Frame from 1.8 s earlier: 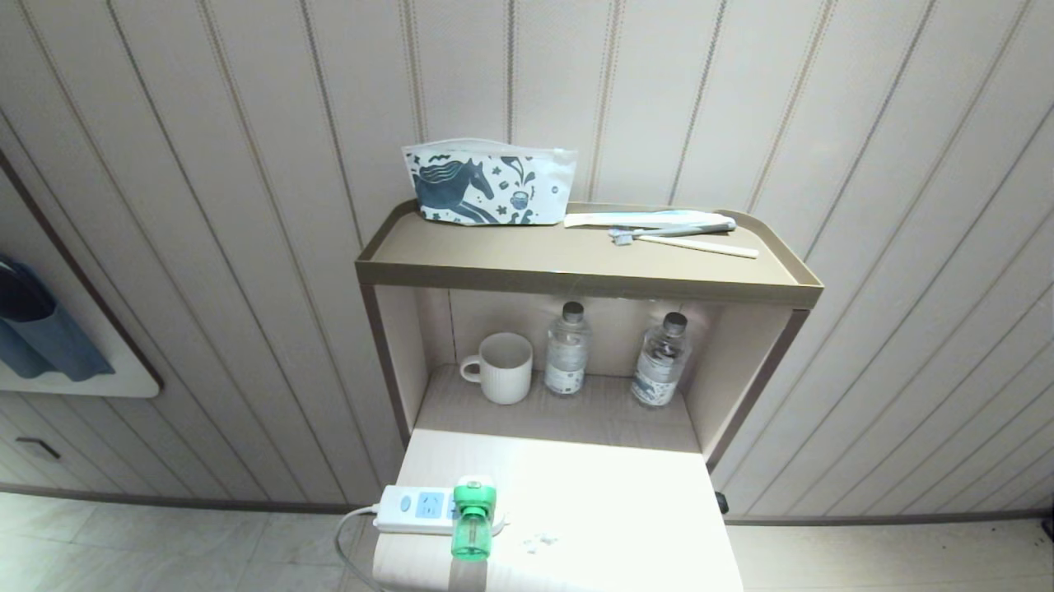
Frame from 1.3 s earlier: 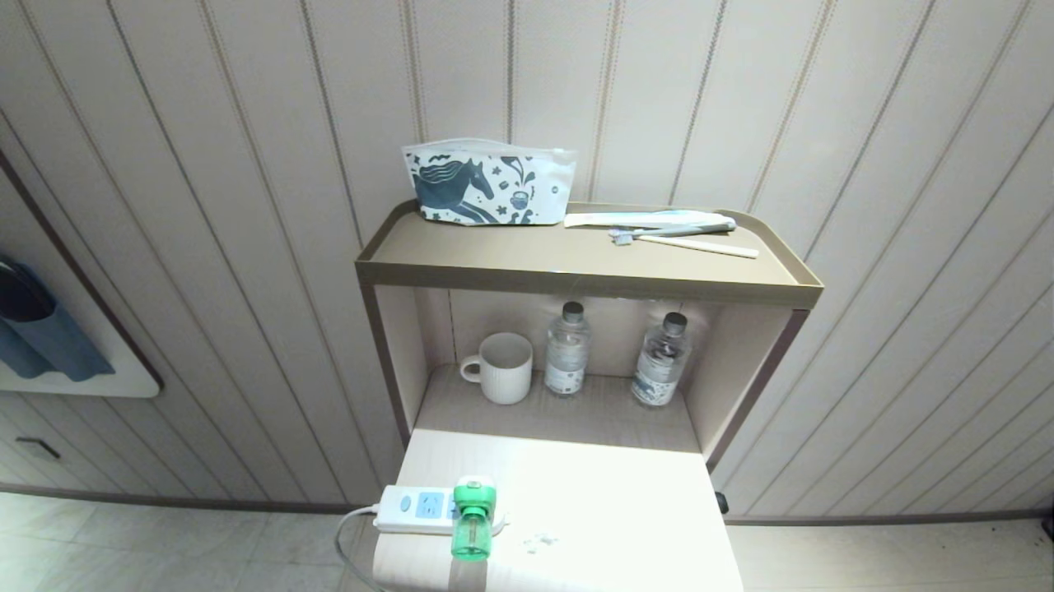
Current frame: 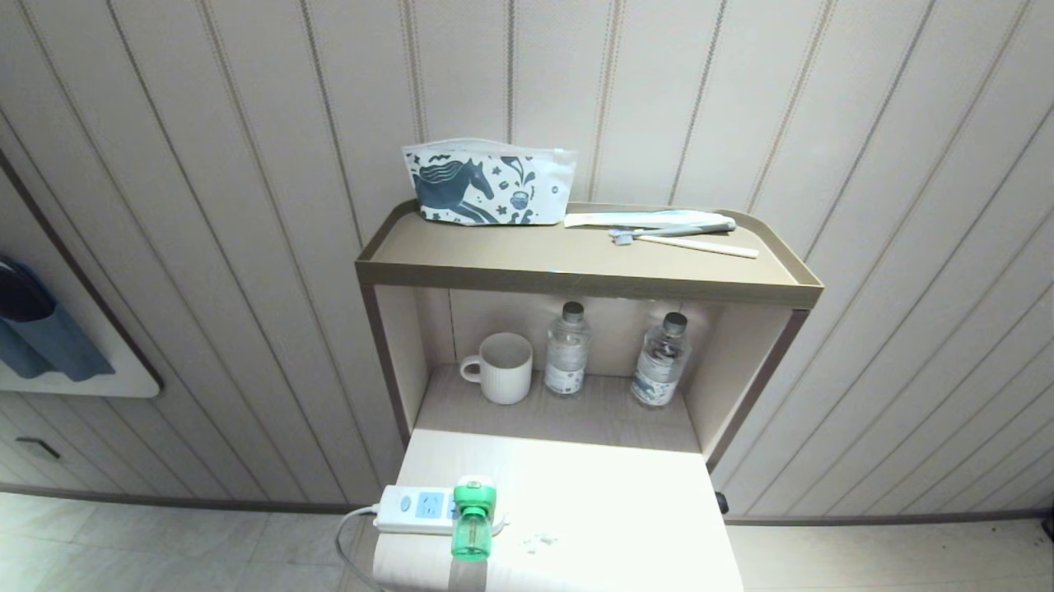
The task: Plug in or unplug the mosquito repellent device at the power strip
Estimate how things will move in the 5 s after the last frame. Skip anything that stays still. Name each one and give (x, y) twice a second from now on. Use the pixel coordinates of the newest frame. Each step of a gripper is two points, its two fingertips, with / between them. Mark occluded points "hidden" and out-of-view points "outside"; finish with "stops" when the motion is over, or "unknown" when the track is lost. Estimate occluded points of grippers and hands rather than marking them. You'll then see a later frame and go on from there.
robot's left gripper: outside outside outside outside outside (87, 535)/(89, 535) outside (445, 562)/(448, 562) (440, 519)/(478, 518) (436, 507)/(503, 502) (435, 513)/(512, 508)

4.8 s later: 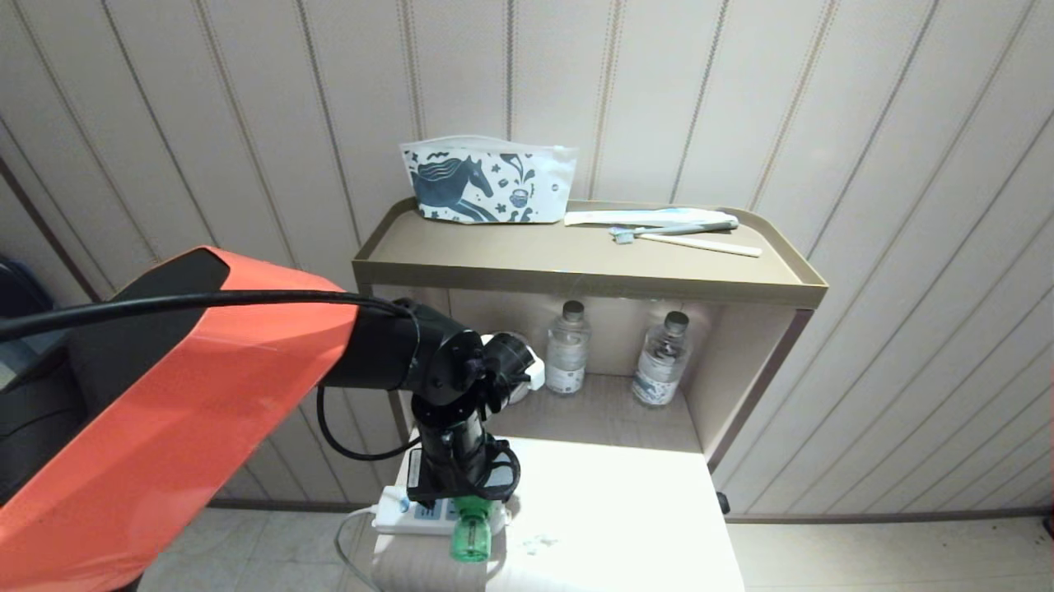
green and white mosquito repellent device: (473, 518) (473, 518) (473, 518) (473, 518) (471, 519) (471, 520) (479, 516) (488, 519) (495, 526) (502, 533) (508, 535)
white power strip: (436, 510) (436, 510) (436, 510) (436, 510) (435, 510) (435, 510) (443, 508) (453, 508) (459, 514) (465, 520) (470, 522)
robot's left gripper: (437, 510)/(510, 504) (431, 518)/(511, 513) (427, 519)/(510, 523) (437, 509)/(518, 518) (447, 512)/(506, 519) (457, 513)/(498, 518) (468, 508)/(509, 513) (473, 509)/(514, 515) (480, 514)/(522, 520) (488, 526)/(531, 533) (491, 529)/(534, 535)
robot's right gripper: outside outside outside outside outside outside outside outside (879, 481)/(881, 480) (717, 524)/(719, 524) (651, 541)/(653, 541)

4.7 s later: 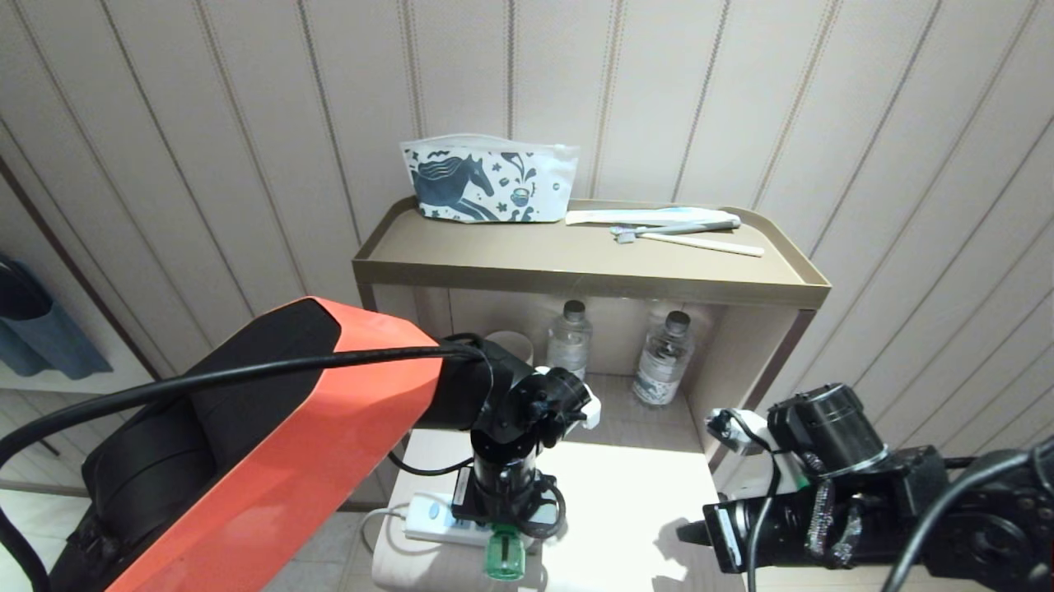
green and white mosquito repellent device: (506, 536) (510, 533) (515, 531) (522, 533) (522, 533) (522, 533) (522, 531) (515, 519) stops
white power strip: (468, 523) (471, 520) (476, 518) (481, 518) (481, 518) (481, 518) (481, 518) (474, 507) stops
robot's left gripper: (491, 528)/(534, 535) (493, 527)/(535, 534) (502, 522)/(544, 529) (508, 528)/(549, 537) (509, 531)/(550, 540) (509, 531)/(550, 540) (507, 525)/(548, 533) (501, 509)/(541, 516) stops
robot's right gripper: (681, 540)/(683, 540) (633, 524)/(634, 524) (589, 523)/(590, 521) (569, 552)/(571, 550) (550, 525)/(551, 524) (535, 516)/(536, 515) (537, 519)/(538, 517) (540, 517)/(541, 515) (538, 521)/(539, 520) (533, 509)/(534, 507) (529, 516)/(530, 514)

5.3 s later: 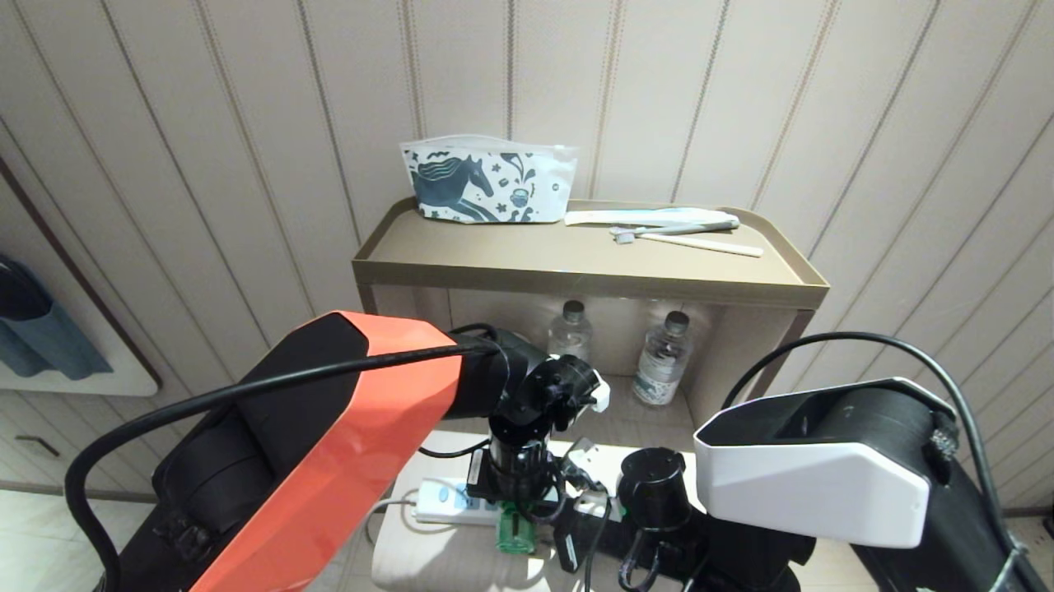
green and white mosquito repellent device: (516, 513) (512, 510) (512, 507) (512, 501) (512, 496) (511, 493) (511, 491) (500, 485) (459, 486) (361, 495) (253, 505)
robot's left gripper: (504, 506)/(544, 512) (501, 503)/(542, 510) (503, 499)/(544, 505) (505, 496)/(546, 502) (505, 488)/(546, 493) (507, 478)/(548, 483) (502, 481)/(543, 485) (491, 472)/(534, 476) (451, 476)/(500, 480) (346, 479)/(405, 479) (246, 492)/(309, 488)
robot's right gripper: (528, 517)/(530, 515) (529, 517)/(530, 516) (529, 517)/(531, 516) (531, 520)/(532, 518) (533, 519)/(535, 517) (535, 522)/(536, 520) (535, 518)/(536, 516) (547, 487)/(548, 485) (591, 445)/(593, 444) (640, 428)/(642, 426) (832, 397)/(835, 396)

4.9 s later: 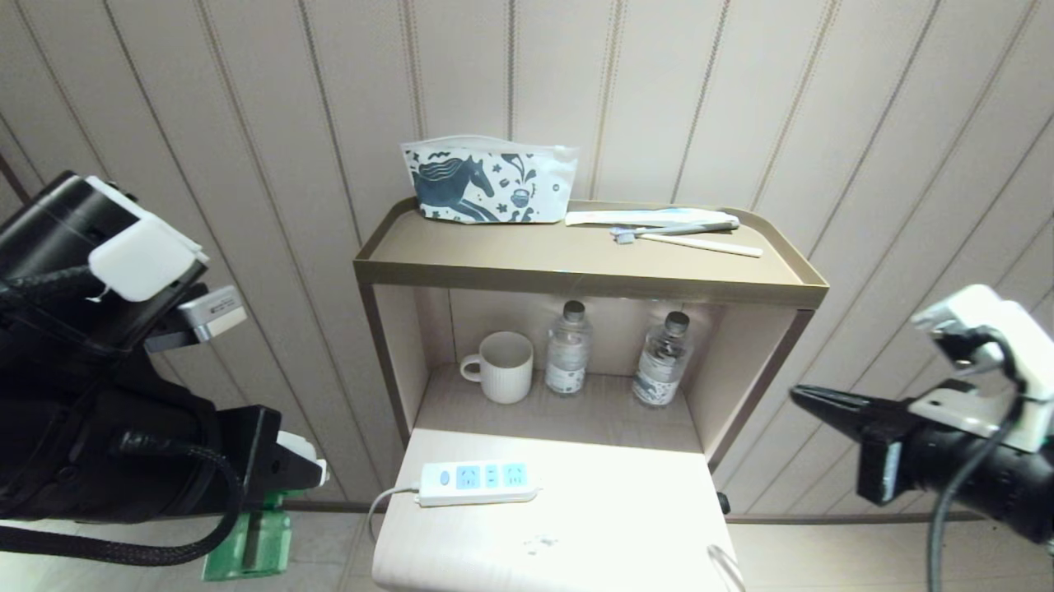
green and white mosquito repellent device: (257, 505) (229, 503) (232, 500) (241, 503) (227, 505) (179, 516) (167, 516) (160, 505) (142, 472) (112, 461) (102, 458)
robot's left gripper: (253, 491)/(317, 487) (224, 483)/(286, 478) (229, 481)/(287, 484) (238, 481)/(294, 488) (231, 480)/(285, 490) (178, 486)/(229, 519) (172, 480)/(224, 515) (168, 476)/(221, 507) (151, 448)/(209, 465) (111, 437)/(166, 451) (104, 434)/(160, 448)
robot's right gripper: (788, 396)/(790, 395) outside outside outside stops

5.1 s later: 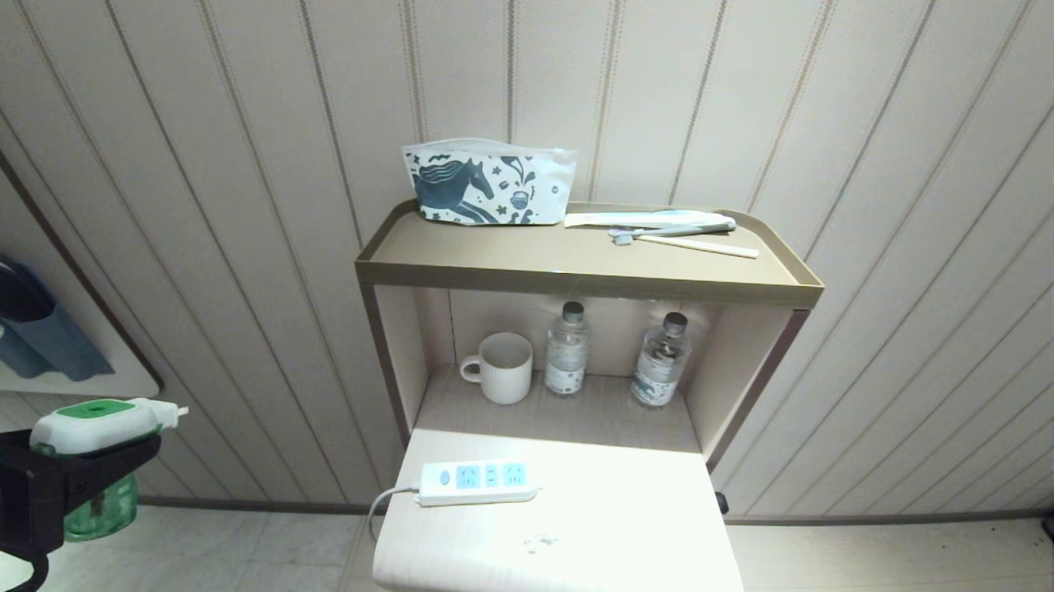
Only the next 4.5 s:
green and white mosquito repellent device: (100, 457) (103, 455) (106, 454) (108, 452) (92, 449) (79, 450) (112, 438) (166, 419) (322, 333) (487, 323)
white power strip: (478, 482) (477, 477) (476, 473) (476, 467) (474, 441) (470, 404) (469, 389) stops
robot's left gripper: (104, 433)/(160, 446) (106, 428)/(162, 440) (105, 427)/(162, 439) (109, 430)/(165, 442) (92, 425)/(150, 437) (81, 428)/(140, 440) (72, 422)/(131, 431) (167, 396)/(217, 412) (306, 306)/(366, 316) (493, 299)/(551, 308)

